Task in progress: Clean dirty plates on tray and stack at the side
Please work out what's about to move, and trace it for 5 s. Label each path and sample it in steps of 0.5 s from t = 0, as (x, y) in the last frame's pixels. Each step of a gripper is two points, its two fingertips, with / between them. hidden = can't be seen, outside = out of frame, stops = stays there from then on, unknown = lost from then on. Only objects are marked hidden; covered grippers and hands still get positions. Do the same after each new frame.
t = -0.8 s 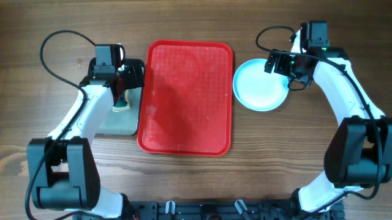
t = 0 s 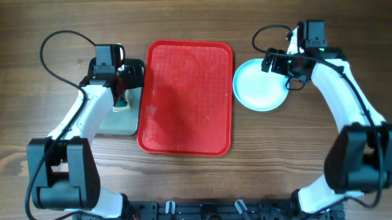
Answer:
robot's left gripper: (109, 78)/(138, 74) (110, 78)/(138, 74) (110, 78)/(138, 74) (110, 78)/(138, 74) (110, 78)/(138, 74) (110, 78)/(138, 74) (110, 78)/(138, 74) (110, 78)/(138, 74) (104, 74)/(134, 70) (50, 68)/(97, 62) (42, 161)/(91, 155)
robot's right gripper: (263, 63)/(290, 70) (283, 41)/(321, 46) (313, 73)/(354, 71) (290, 102)/(325, 99) (279, 112)/(311, 109) stops

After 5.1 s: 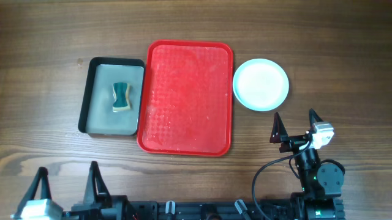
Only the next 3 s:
robot's left gripper: (46, 163)/(94, 158) (49, 120)/(93, 117) (86, 111)/(116, 106) (96, 116)/(125, 110) (102, 116)/(135, 116) stops

